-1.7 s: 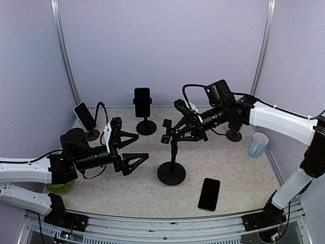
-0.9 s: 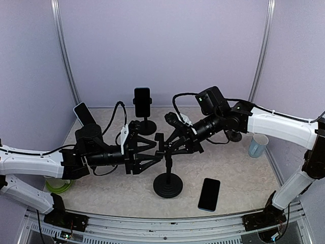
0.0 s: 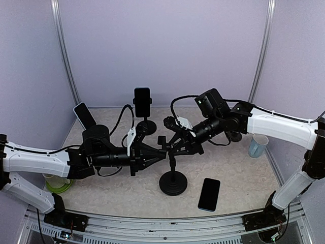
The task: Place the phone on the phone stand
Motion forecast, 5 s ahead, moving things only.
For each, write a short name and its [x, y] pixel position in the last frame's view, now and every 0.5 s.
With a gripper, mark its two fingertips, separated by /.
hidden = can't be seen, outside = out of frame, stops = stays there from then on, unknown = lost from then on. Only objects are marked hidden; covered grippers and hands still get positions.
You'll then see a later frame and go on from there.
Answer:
black clamp phone stand: [172, 169] [168, 168] [167, 163] [167, 160] [167, 161] [167, 161] [167, 161] [167, 162] [166, 162] [166, 161] [161, 159]
robot's left gripper: [163, 154]/[163, 156] [159, 144]/[163, 157] [136, 131]/[143, 145] [134, 131]/[141, 144] [133, 130]/[140, 143] [133, 130]/[140, 142] [125, 126]/[133, 136] [123, 124]/[131, 133] [125, 126]/[133, 134] stops
robot's right gripper: [169, 154]/[168, 149] [167, 157]/[166, 152] [165, 147]/[164, 141] [165, 148]/[163, 139] [166, 149]/[164, 128] [174, 153]/[179, 135] [171, 172]/[181, 156] [174, 180]/[186, 166] [177, 178]/[192, 166] [179, 181]/[195, 170] [174, 170]/[190, 161]

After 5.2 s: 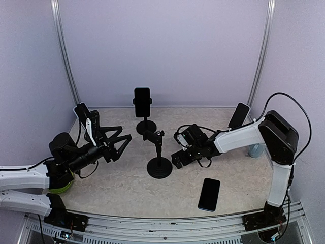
black phone with blue edge: [209, 195] [209, 195] [209, 195] [209, 195] [209, 195] [209, 195] [209, 195] [209, 195] [208, 194] [203, 192] [199, 189]
robot's left gripper: [121, 128]/[130, 136] [121, 130]/[132, 143] [144, 150]/[155, 167] [177, 161]/[193, 177] [199, 171]/[216, 186] [203, 181]/[220, 195] [201, 184]/[218, 196] [202, 186]/[220, 198] [200, 187]/[218, 198] [192, 186]/[208, 196] [185, 182]/[202, 196]
robot's right gripper: [172, 162]/[188, 154] [179, 162]/[195, 153] [192, 163]/[209, 157] [201, 157]/[219, 154] [213, 145]/[232, 146] [222, 138]/[240, 141] [221, 139]/[239, 142] [221, 138]/[239, 141] [221, 137]/[239, 139] [221, 136]/[239, 137] [216, 139]/[234, 140]

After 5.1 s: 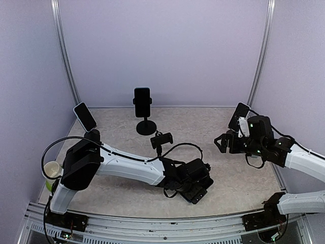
black phone with blue edge: [198, 189] [198, 188] [198, 188] [196, 188] [195, 187] [196, 183] [199, 178] [201, 175] [202, 173] stops
robot's left gripper: [186, 182]/[201, 196] [188, 183]/[199, 197] [189, 184]/[199, 196] [188, 184]/[198, 195] [186, 183]/[196, 195] [187, 179]/[197, 190] [189, 173]/[200, 185] [192, 171]/[204, 183] [193, 170]/[205, 182] stops
robot's right gripper: [215, 140]/[232, 141] [214, 142]/[230, 142] [213, 149]/[229, 150] [212, 157]/[227, 159] [211, 160]/[224, 164] [210, 162]/[222, 167] [207, 163]/[216, 169] [205, 160]/[210, 167] [201, 162]/[205, 167] [200, 163]/[202, 166] [200, 163]/[201, 164]

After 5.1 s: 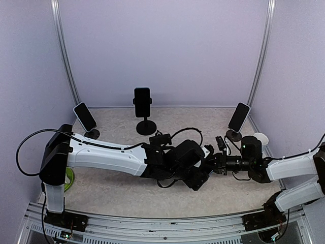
black phone with blue edge: [203, 171] [203, 167] [207, 159] [209, 152] [207, 146] [206, 147] [205, 148] [205, 149] [204, 144] [201, 127] [194, 116]
robot's left gripper: [193, 167]/[207, 180] [189, 158]/[207, 174] [188, 148]/[206, 164] [164, 129]/[185, 143] [130, 126]/[148, 132] [128, 131]/[146, 137] [135, 138]/[153, 147] [138, 137]/[157, 144] [141, 139]/[160, 147] [127, 129]/[144, 136] [135, 135]/[146, 144]
robot's right gripper: [200, 163]/[201, 164] [202, 160]/[203, 160] [208, 152]/[209, 153] [209, 142]/[210, 142] [206, 140]/[207, 140] [206, 140]/[207, 140] [205, 141]/[206, 141] [205, 141]/[205, 141] [203, 141]/[204, 140] [200, 118]/[201, 118] [189, 107]/[189, 106]

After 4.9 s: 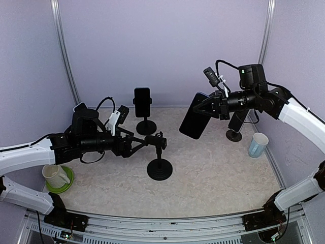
black phone with blue edge: [196, 115] [186, 118] [183, 124] [182, 126] [182, 127] [181, 128] [178, 132] [177, 130] [178, 131] [177, 132] [175, 131]
robot's left gripper: [133, 135]/[145, 143] [142, 137]/[149, 147] [142, 133]/[147, 142] [146, 138]/[147, 147] [148, 137]/[148, 145] [150, 138]/[149, 145] [150, 137]/[152, 148] [152, 141]/[154, 149] [153, 141]/[154, 148] stops
robot's right gripper: [194, 109]/[194, 109] [184, 112]/[184, 111] [180, 121]/[180, 120] [179, 123]/[179, 121] [179, 123]/[178, 122] [177, 124]/[177, 123] [174, 128]/[173, 127] [172, 128]/[172, 126] stops

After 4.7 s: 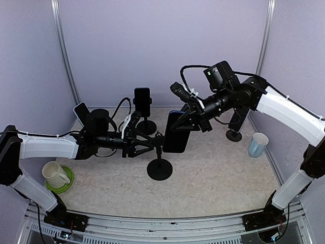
black phone with blue edge: [177, 132] [174, 130] [171, 129] [168, 129] [161, 137] [157, 143] [158, 145] [159, 146] [159, 147] stops
robot's right gripper: [171, 129]/[171, 128] [170, 128]/[169, 126] [169, 128]/[169, 127] [162, 126]/[161, 125] [155, 132]/[154, 131] [152, 146]/[151, 144] [152, 147]/[151, 146] [155, 144]/[154, 143] [155, 146]/[154, 145] stops

